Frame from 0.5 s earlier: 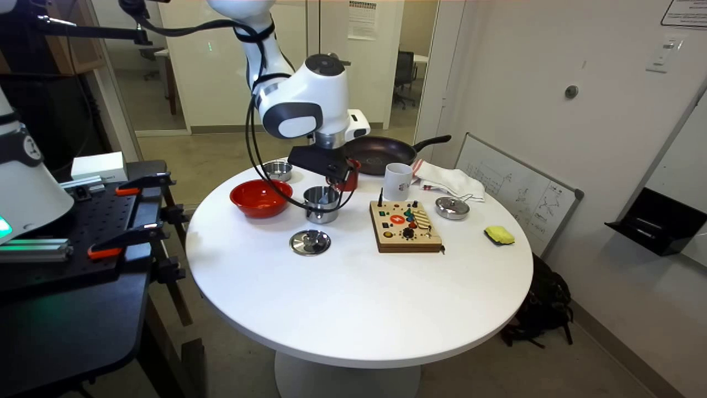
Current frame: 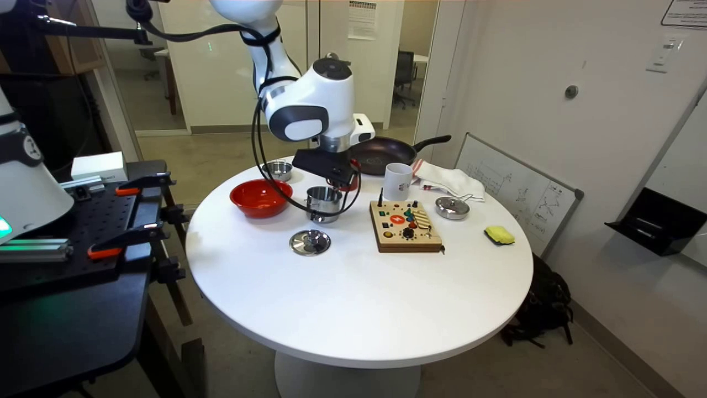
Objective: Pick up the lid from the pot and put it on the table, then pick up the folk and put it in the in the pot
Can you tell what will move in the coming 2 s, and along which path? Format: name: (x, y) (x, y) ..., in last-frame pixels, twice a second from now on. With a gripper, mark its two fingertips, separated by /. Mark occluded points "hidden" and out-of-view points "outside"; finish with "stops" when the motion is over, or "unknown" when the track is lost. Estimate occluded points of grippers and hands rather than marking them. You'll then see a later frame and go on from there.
gripper: (340, 186)/(335, 184) (345, 190)/(335, 186) (352, 193)/(327, 185) (363, 181)/(334, 175) (342, 162)/(312, 150)

